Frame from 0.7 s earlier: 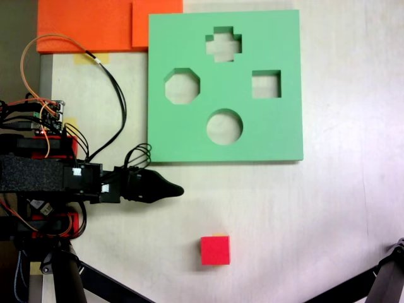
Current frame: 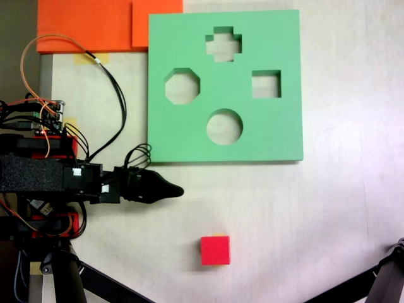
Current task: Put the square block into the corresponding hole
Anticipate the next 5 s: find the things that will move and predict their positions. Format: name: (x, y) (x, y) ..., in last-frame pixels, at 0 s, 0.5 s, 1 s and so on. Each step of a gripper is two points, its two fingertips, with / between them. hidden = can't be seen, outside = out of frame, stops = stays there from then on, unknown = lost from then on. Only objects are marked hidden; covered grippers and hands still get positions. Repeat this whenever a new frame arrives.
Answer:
red square block: (215, 251) (215, 251) (215, 251) (215, 251) hidden hidden (211, 237) (224, 197) (251, 127) (259, 93) (266, 84)
black robot gripper: (183, 190)/(183, 192) (167, 197)/(164, 221) (161, 206)/(156, 250) (198, 219)/(192, 273) (218, 232)/(216, 283) (217, 230)/(216, 270) (214, 223)/(212, 252) (226, 182)/(223, 212) (250, 112)/(246, 143) (257, 78)/(255, 109) (263, 70)/(260, 101)

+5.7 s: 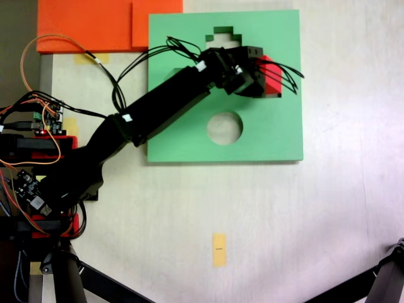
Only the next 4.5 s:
black robot gripper: (261, 63)/(259, 94) (260, 64)/(258, 95) (262, 65)/(260, 96) (264, 66)/(264, 96) (267, 68)/(267, 121) (235, 83)/(245, 133) (223, 155)/(229, 176) (205, 194)/(205, 198) (184, 190)/(184, 192) (183, 190)/(183, 192)

